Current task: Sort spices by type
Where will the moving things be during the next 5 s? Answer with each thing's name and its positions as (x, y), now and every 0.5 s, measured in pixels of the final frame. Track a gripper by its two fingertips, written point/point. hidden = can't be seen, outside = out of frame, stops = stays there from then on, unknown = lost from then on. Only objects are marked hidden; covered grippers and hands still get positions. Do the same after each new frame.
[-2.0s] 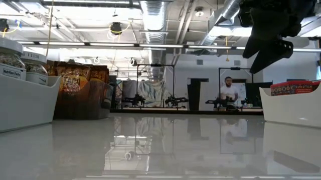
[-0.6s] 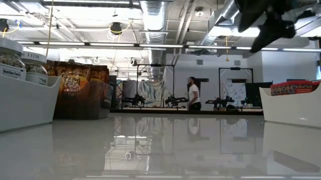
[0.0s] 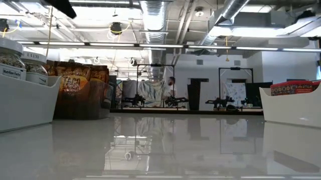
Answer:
robot's left gripper: (80, 14)/outside (92, 21)/(83, 12) (94, 24)/(86, 15) (94, 24)/(86, 15) (92, 25)/(84, 14) (93, 25)/(84, 15) (93, 25)/(84, 15) (93, 25)/(84, 14) (91, 25)/(86, 13) stops
robot's right gripper: outside outside outside outside outside outside outside (280, 19)/(282, 53) outside outside outside

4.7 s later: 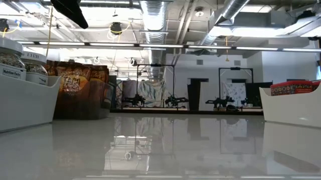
red patterned smoked paprika tin: hidden hidden hidden (277, 38) (318, 45) (319, 51) (319, 60) (319, 69) (319, 75) (319, 87) (319, 98)
robot's right gripper: outside outside outside (276, 23)/(288, 43) (318, 30)/outside (319, 38)/outside (317, 48)/outside (319, 64)/outside (318, 69)/outside (317, 69)/outside (314, 56)/outside

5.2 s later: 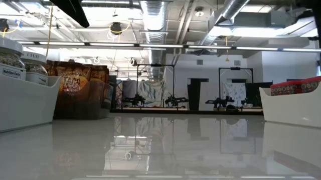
robot's left gripper: (93, 24)/(82, 15) (93, 24)/(78, 16) (94, 28)/(81, 21) (78, 17)/outside (75, 8)/outside (84, 21)/(69, 7) (89, 28)/(79, 15) (93, 34)/(85, 23) (92, 54)/(85, 45) (92, 56)/(85, 47) (92, 56)/(85, 47)
robot's right gripper: outside outside (279, 28)/(288, 41) (276, 29)/(284, 41) (253, 33)/(261, 43) (243, 35)/(251, 44) (242, 46)/(247, 50) (231, 51)/(236, 55) (225, 46)/(226, 54) (245, 47)/(239, 58) (267, 33)/(250, 49)

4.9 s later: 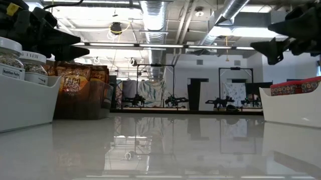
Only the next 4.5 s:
robot's right gripper: (265, 32)/(249, 47) (274, 48)/(255, 62) (280, 59)/(261, 71) (280, 63)/(261, 72) stops

